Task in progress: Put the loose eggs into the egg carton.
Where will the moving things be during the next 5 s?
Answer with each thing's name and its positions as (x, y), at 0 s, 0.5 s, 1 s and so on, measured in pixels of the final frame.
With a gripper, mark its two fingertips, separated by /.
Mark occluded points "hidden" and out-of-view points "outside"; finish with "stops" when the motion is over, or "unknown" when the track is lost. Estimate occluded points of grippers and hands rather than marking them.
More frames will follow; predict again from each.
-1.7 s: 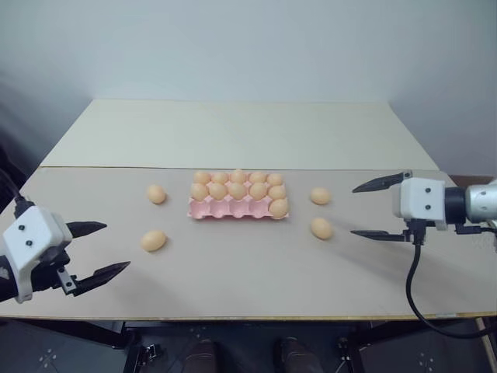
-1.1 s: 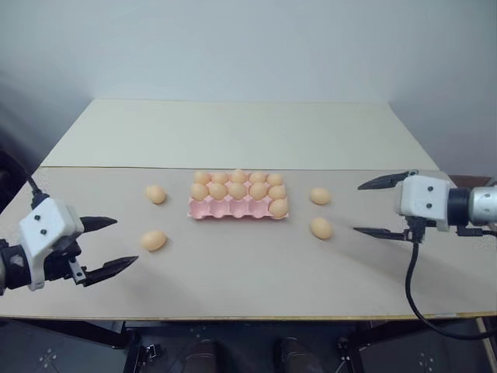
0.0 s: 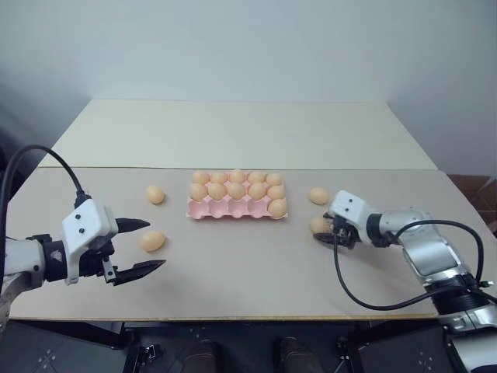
brown egg: (320, 226) (282, 206) (256, 196) (257, 206) stops
brown egg: (320, 196) hidden hidden hidden (320, 196) (320, 196) (320, 196) (317, 191) (305, 184) (246, 183) (234, 203)
left gripper: (151, 225)/(166, 260) (144, 227)/(161, 263) (138, 229)/(156, 265) (139, 227)/(157, 263) (144, 220)/(161, 256) (145, 217)/(161, 252) (148, 215)/(164, 250) (147, 218)/(163, 253) (143, 222)/(160, 256) (132, 220)/(150, 254) (131, 222)/(150, 256)
right gripper: (323, 215)/(313, 235) (285, 196)/(275, 214) (259, 183)/(249, 204) (278, 184)/(267, 214) (331, 189)/(318, 221) (351, 188)/(335, 218) (325, 177)/(307, 202) (317, 176)/(302, 196) (306, 174)/(296, 191) (248, 171)/(239, 192) (240, 185)/(231, 213)

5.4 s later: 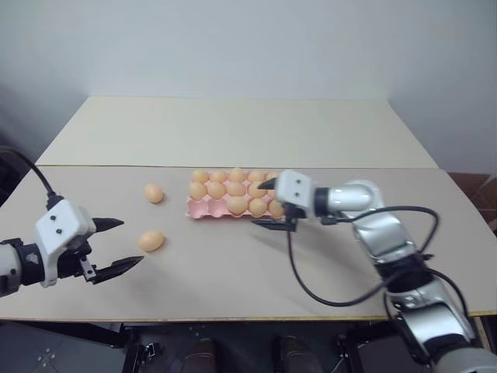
brown egg: (152, 241) (152, 241) (153, 240) (153, 240) (159, 231) (195, 203) (214, 201) (217, 207) stops
left gripper: (124, 222)/(144, 256) (89, 248)/(116, 274) (120, 237)/(143, 259) (154, 227)/(171, 245) (169, 222)/(178, 233) (205, 193)/(215, 205) (212, 188)/(225, 204) (163, 194)/(184, 214) (107, 218)/(139, 232) (125, 180)/(158, 189) (148, 184)/(174, 183)
right gripper: (257, 187)/(251, 221) (297, 218)/(294, 258) (299, 212)/(292, 252) (303, 209)/(291, 247) (305, 207)/(292, 243) (303, 205)/(288, 240) (306, 206)/(289, 240) (306, 205)/(290, 239) (297, 207)/(283, 241) (297, 205)/(283, 240) (304, 210)/(289, 245)

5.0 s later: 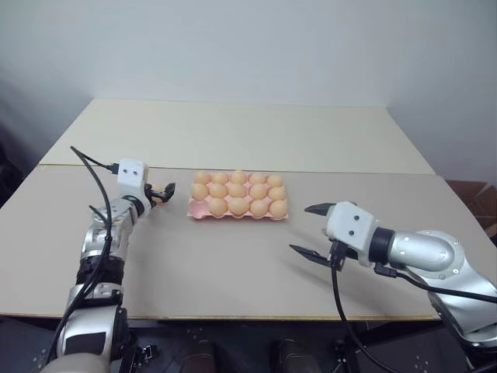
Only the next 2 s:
brown egg: (155, 194) (159, 193) (175, 186) (193, 192) (197, 207)
left gripper: (148, 184)/(174, 183) (151, 189)/(173, 191) (172, 178)/(194, 185) (193, 182)/(211, 194) (179, 182)/(200, 200)

